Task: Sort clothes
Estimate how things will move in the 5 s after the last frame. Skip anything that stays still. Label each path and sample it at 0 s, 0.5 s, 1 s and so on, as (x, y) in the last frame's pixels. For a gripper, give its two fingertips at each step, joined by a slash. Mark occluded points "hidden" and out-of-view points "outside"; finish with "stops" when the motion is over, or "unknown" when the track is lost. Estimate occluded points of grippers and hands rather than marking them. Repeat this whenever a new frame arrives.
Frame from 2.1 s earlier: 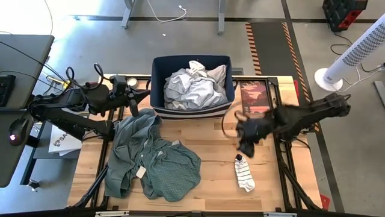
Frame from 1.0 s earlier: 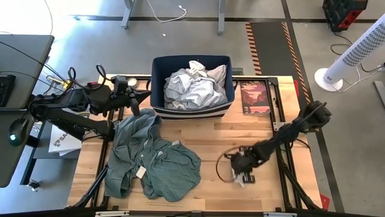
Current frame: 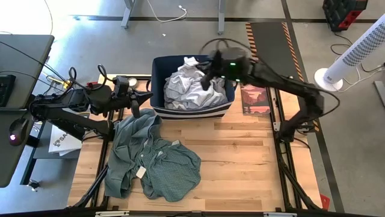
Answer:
white striped sock: (190, 69) (189, 73) (188, 77) (188, 80) (188, 80) (188, 80) (188, 80) hidden hidden hidden hidden
green checked shirt: (170, 168) (170, 168) (170, 168) (170, 168) (170, 168) (173, 167) (183, 156) (198, 102) (194, 73) (193, 88) (193, 89)
robot's left gripper: (153, 93)/(153, 93) (153, 93)/(153, 93) (153, 94)/(153, 94) (152, 114)/(152, 115) (149, 145)/(151, 152) (174, 162)/(173, 170) (187, 156)/(187, 156) (179, 58)/(179, 59) (177, 36)/(178, 37) (186, 68)/(187, 70) (177, 59)/(181, 66)
robot's right gripper: (196, 66)/(197, 66) (196, 71)/(200, 67) (200, 84)/(203, 78) (201, 137)/(204, 132) (207, 145)/(209, 138) (224, 155)/(224, 147) (237, 161)/(239, 153) (241, 143)/(245, 137) (239, 140)/(244, 135) (223, 122)/(228, 119) (194, 90)/(197, 87)

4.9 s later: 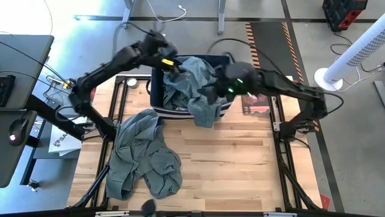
green checked shirt: (192, 89) (196, 88) (197, 87) (197, 86) (197, 85) stops
robot's left gripper: (181, 65)/(185, 71) (152, 50)/(158, 56) (147, 51)/(155, 55) (149, 62)/(155, 69) (149, 66)/(154, 72) (148, 65)/(154, 71) (147, 64)/(153, 70) (145, 68)/(151, 74) (142, 79)/(149, 84) (136, 112)/(142, 117) (137, 140)/(146, 143)
robot's right gripper: (198, 91)/(202, 89) (198, 88)/(202, 85) (206, 86)/(209, 83) (210, 88)/(211, 85) (218, 105)/(217, 98) (205, 81)/(205, 81) (208, 81)/(210, 79) (206, 73)/(210, 68) (207, 87)/(211, 82) (212, 119)/(215, 113) (214, 118)/(217, 111)

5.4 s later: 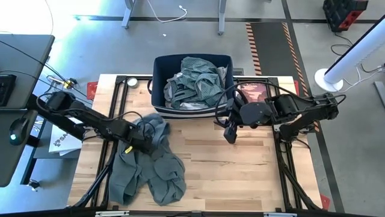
grey-green trousers: (147, 163) (151, 162) (160, 154) (176, 141) (195, 127) (217, 112) (239, 108) (260, 115) (261, 114) (263, 113) (248, 105)
robot's left gripper: (141, 148)/(146, 150) (159, 144)/(159, 144) (172, 103)/(172, 103) (196, 85)/(196, 85) (183, 76)/(182, 80) (178, 101)/(181, 111) (233, 111)/(235, 120) (242, 84)/(242, 84) (230, 96)/(230, 102) (267, 125)/(265, 140) (256, 84)/(256, 85)
robot's right gripper: (214, 121)/(217, 114) (214, 122)/(216, 115) (205, 106)/(205, 98) (191, 121)/(190, 105) (190, 94)/(190, 93) (258, 40)/(258, 40) (280, 40)/(280, 40) (302, 65)/(302, 65) (298, 57)/(298, 57) (302, 56)/(302, 56) (288, 63)/(288, 63)

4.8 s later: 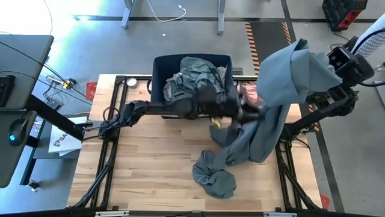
grey-green trousers: (264, 113) (223, 92) (196, 83) (192, 93) (191, 96) stops
robot's left gripper: (266, 111)/(265, 117) (196, 6)/(196, 6) (178, 26)/(178, 26) (178, 51)/(182, 55) (162, 49)/(167, 54) (169, 71)/(175, 74) (172, 50)/(178, 53) (159, 67)/(163, 72) (164, 84)/(168, 89) (175, 84)/(179, 88) (180, 70)/(184, 72)
robot's right gripper: (300, 57)/(300, 57) (270, 48)/(270, 48) (211, 47)/(213, 46) (211, 86)/(214, 84) (221, 72)/(227, 68) (205, 84)/(209, 80) (207, 97)/(212, 95) (202, 70)/(207, 66) (202, 66)/(207, 63) (202, 68)/(207, 65) (202, 78)/(207, 73)

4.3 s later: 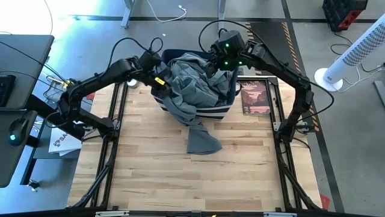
grey-green trousers: (192, 96) (192, 97) (192, 97) (192, 97) (191, 97) (192, 101) (192, 104) (194, 143) (194, 138) stops
navy and white striped basket: (194, 84) (196, 84) (198, 84) (199, 83) (198, 84) (198, 98) (198, 113) (202, 145) stops
robot's left gripper: (169, 87)/(173, 91) (176, 78)/(181, 82) (182, 52)/(186, 54) (171, 50)/(173, 55) (170, 48)/(172, 52) (160, 46)/(162, 51) (161, 49)/(163, 53) (161, 54)/(163, 59) (160, 61)/(162, 65) stops
robot's right gripper: (202, 67)/(207, 64) (201, 72)/(206, 68) (202, 94)/(205, 89) (194, 107)/(198, 100) (182, 107)/(183, 105) (194, 55)/(194, 55) (188, 81)/(188, 81) (196, 119)/(196, 118) (195, 115)/(197, 111) (199, 119)/(202, 116) (202, 126)/(204, 124)

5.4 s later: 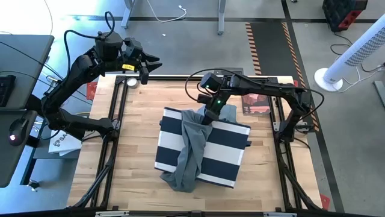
grey-green trousers: (194, 142) (193, 122) (206, 95) (200, 94) (196, 94) (195, 98) (196, 100) (197, 102) (196, 105) (197, 109) (197, 110)
navy and white striped basket: (203, 148) (203, 124) (203, 103) (200, 99) (198, 96) (198, 96) (199, 96) (199, 96) (199, 96) (200, 99) (200, 99)
robot's right gripper: (202, 127)/(202, 127) (203, 106)/(203, 106) (198, 117)/(198, 117) (199, 127)/(199, 122) (200, 91)/(203, 85) (198, 91)/(200, 89) (205, 105)/(208, 104) (203, 82)/(205, 80) (198, 87)/(200, 86) (196, 89)/(198, 88) (207, 93)/(210, 90)

